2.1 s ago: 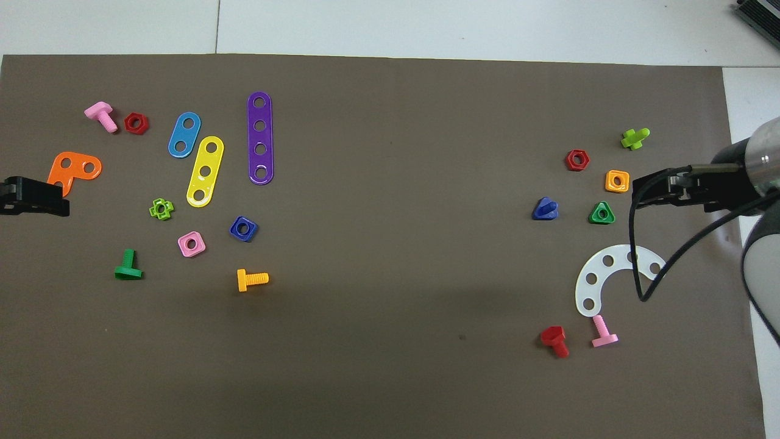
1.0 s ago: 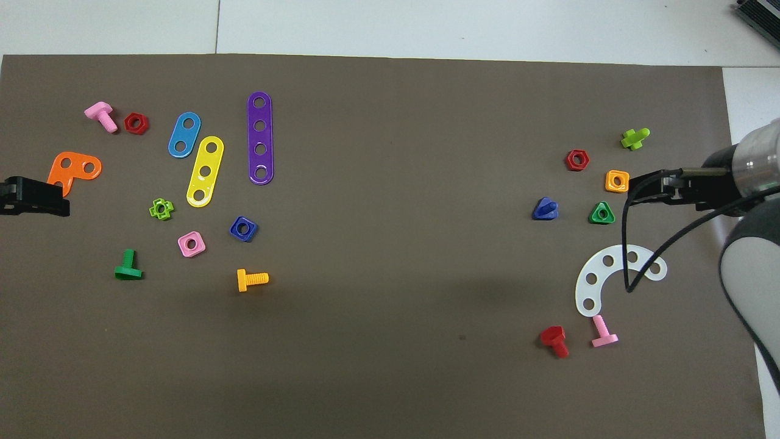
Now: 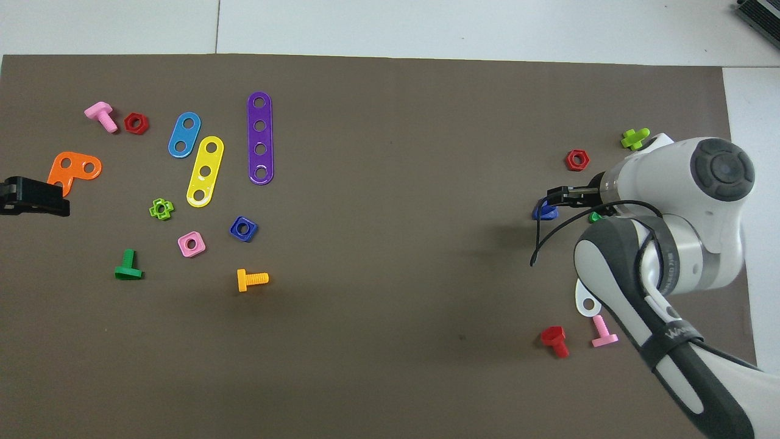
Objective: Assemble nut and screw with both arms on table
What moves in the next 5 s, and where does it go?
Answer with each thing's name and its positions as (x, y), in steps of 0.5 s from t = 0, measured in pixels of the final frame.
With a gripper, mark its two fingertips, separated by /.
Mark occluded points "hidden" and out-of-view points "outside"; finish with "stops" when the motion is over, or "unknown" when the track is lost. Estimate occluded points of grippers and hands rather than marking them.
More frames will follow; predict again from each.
blue triangular-head screw: (545, 210) (545, 210) (545, 210) (544, 210) (519, 197) (454, 194) hidden hidden hidden (388, 230) (388, 230)
robot's left gripper: (59, 207)/outside (59, 207)/outside (59, 207)/outside (59, 207)/outside (59, 207)/outside (59, 207)/outside (59, 207)/outside (64, 207)/outside (88, 204)/(22, 211) (187, 181)/(135, 183) (245, 198)/(203, 191)
robot's right gripper: (594, 199)/(553, 198) (567, 203)/(532, 203) (563, 204)/(534, 205) (553, 203)/(545, 203) (539, 190)/(531, 190) (462, 188)/(453, 186) (405, 198)/(396, 196) (395, 216)/(386, 214) (407, 219)/(378, 214) (509, 188)/(461, 177) (636, 177)/(581, 164)

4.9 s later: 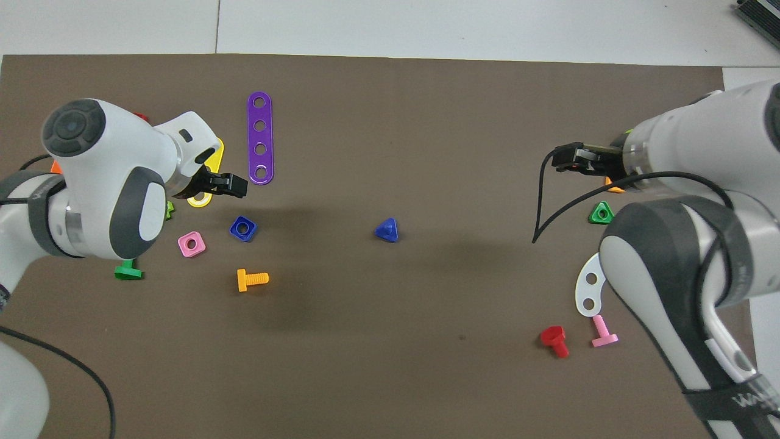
blue square nut: (244, 228) (244, 228) (244, 228) (246, 227) (260, 219) (331, 218) (373, 224) (387, 228) stops
robot's left gripper: (237, 190)/(192, 186) (257, 221)/(224, 204) (257, 236)/(231, 217) (251, 234)/(235, 223) (268, 220)/(249, 213) (341, 212)/(319, 213) (395, 226)/(374, 229) (400, 226)/(379, 230) (398, 231)/(378, 234) (402, 222)/(375, 226) (363, 185)/(318, 194)
robot's right gripper: (614, 177)/(560, 165) (697, 182)/(634, 169) (727, 200)/(658, 190) (719, 206)/(650, 199) (719, 206)/(650, 199) (719, 206)/(650, 199) (719, 206)/(650, 199) (719, 206)/(650, 199) (719, 206)/(650, 199) (719, 216)/(650, 209) (719, 217)/(650, 210)

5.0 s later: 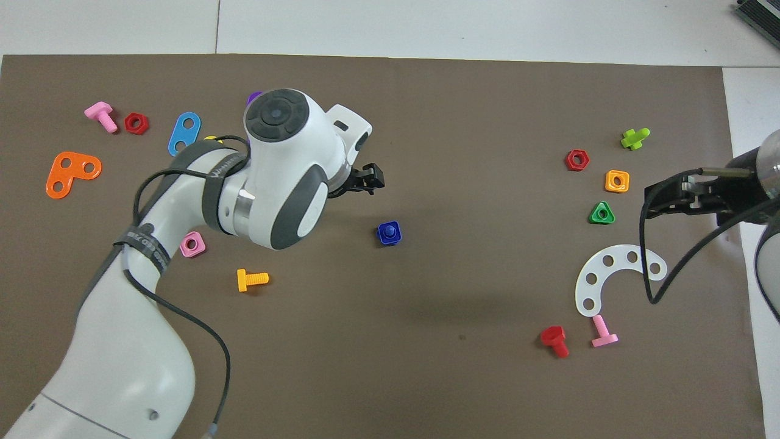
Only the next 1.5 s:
robot's left gripper: (369, 188)/(325, 197) (199, 170)/(149, 173) (114, 216)/(54, 217) (68, 210)/outside

